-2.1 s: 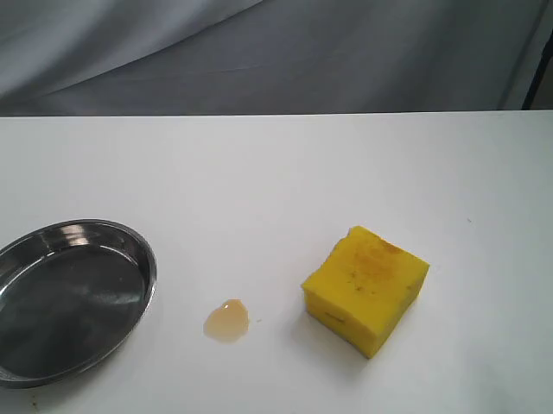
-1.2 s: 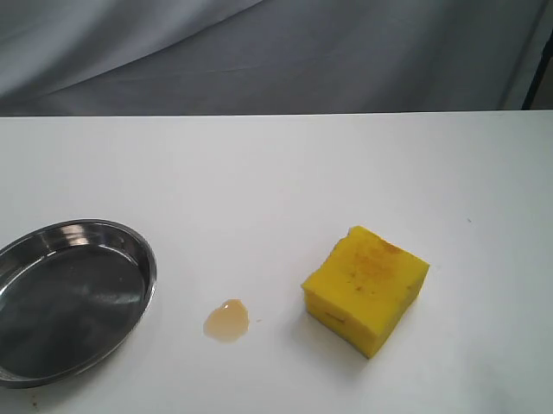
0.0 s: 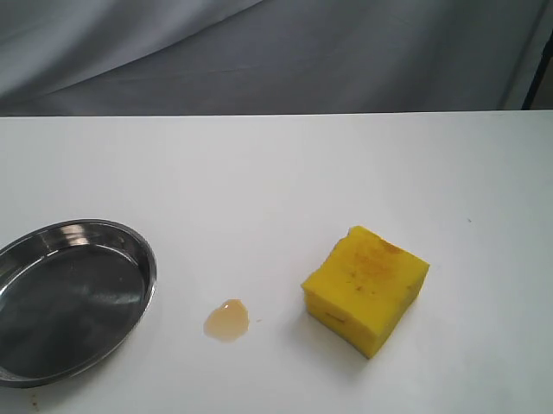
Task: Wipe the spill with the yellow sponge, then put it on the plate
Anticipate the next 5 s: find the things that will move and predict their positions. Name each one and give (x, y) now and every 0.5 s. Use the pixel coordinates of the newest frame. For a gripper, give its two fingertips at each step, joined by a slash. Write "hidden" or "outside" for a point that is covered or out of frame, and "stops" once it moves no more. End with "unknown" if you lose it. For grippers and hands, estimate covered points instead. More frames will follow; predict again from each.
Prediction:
yellow sponge: (365, 291) (365, 291) (365, 291) (365, 291) (365, 291) (365, 291) (360, 284) (327, 260) (283, 280) (240, 300) (247, 284)
robot's right gripper: outside outside (468, 181)/(468, 181) (415, 247)/(427, 242) (389, 283)/(425, 266) (387, 295)/(418, 282) (397, 293)/(402, 290) (361, 255)/(366, 254) (268, 293)/(272, 290) (250, 297)/(253, 294) (268, 281)/(272, 278)

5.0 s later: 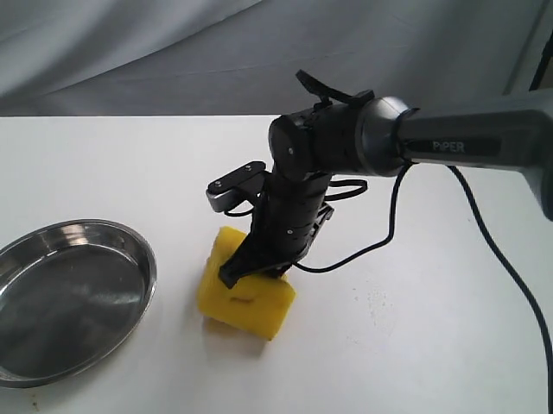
yellow sponge: (247, 284) (246, 282) (242, 288) (238, 295) (233, 302) (226, 309) (212, 328) (195, 356) (223, 328) (266, 285) (220, 334)
robot's right gripper: (268, 281)/(272, 278) (269, 277)/(273, 273) (245, 302)/(271, 278) (229, 277)/(265, 247) (215, 274)/(253, 239) (210, 320)/(235, 289) (216, 318)/(219, 314) (187, 361)/(190, 357) (222, 324)/(224, 321) (281, 266)/(284, 264) (221, 312)/(223, 310)

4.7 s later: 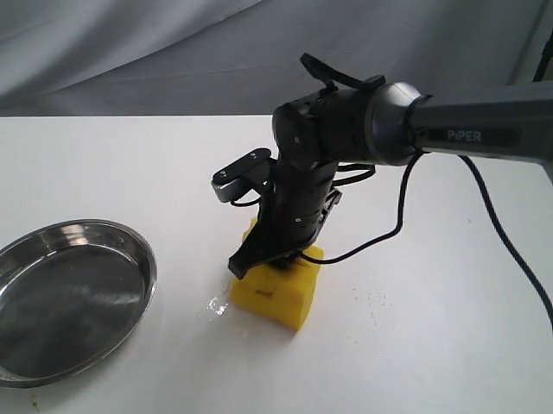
yellow sponge: (277, 275) (181, 373) (237, 310) (244, 300) (191, 360) (212, 336) (275, 292) (327, 284) (351, 285) (281, 350) (259, 356)
robot's right gripper: (278, 267)/(280, 265) (173, 377)/(175, 374) (239, 306)/(241, 304) (257, 285)/(259, 283) (173, 375)/(174, 371) (204, 340)/(206, 337) (285, 287)/(287, 286) (357, 276)/(359, 275) (357, 288)/(359, 287) (284, 360)/(285, 358) (237, 374)/(238, 371)

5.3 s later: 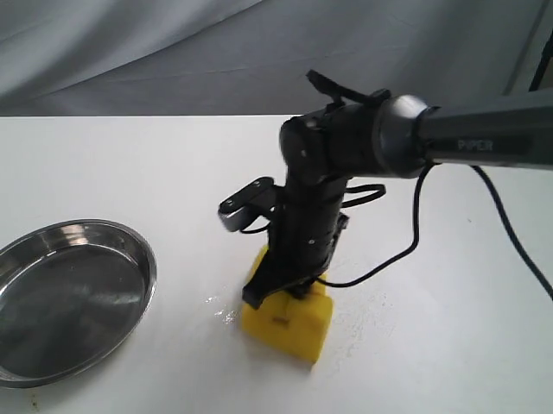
yellow sponge: (288, 304) (360, 291) (273, 371) (264, 341) (340, 272) (371, 211) (331, 248) (291, 284) (246, 267) (149, 240) (96, 269)
robot's right gripper: (289, 302)/(290, 300) (371, 292)/(373, 291) (276, 369)/(277, 367) (242, 325)/(243, 324) (344, 261)/(346, 260) (373, 203)/(375, 203) (375, 216)/(377, 215) (300, 274)/(302, 273) (251, 275)/(253, 274) (158, 226)/(160, 225) (117, 239)/(119, 237)

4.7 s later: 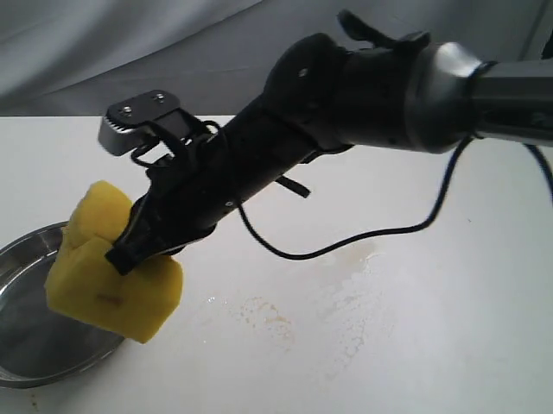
yellow sponge: (113, 263) (84, 274) (60, 282) (79, 287) stops
robot's right gripper: (124, 250)/(125, 249) (110, 240)/(112, 238) (56, 269)/(57, 267) (45, 282)/(66, 252) (54, 271)/(83, 235) (165, 210)/(165, 210) (244, 194)/(244, 194) (388, 214)/(388, 214) (517, 227)/(517, 227) outside outside

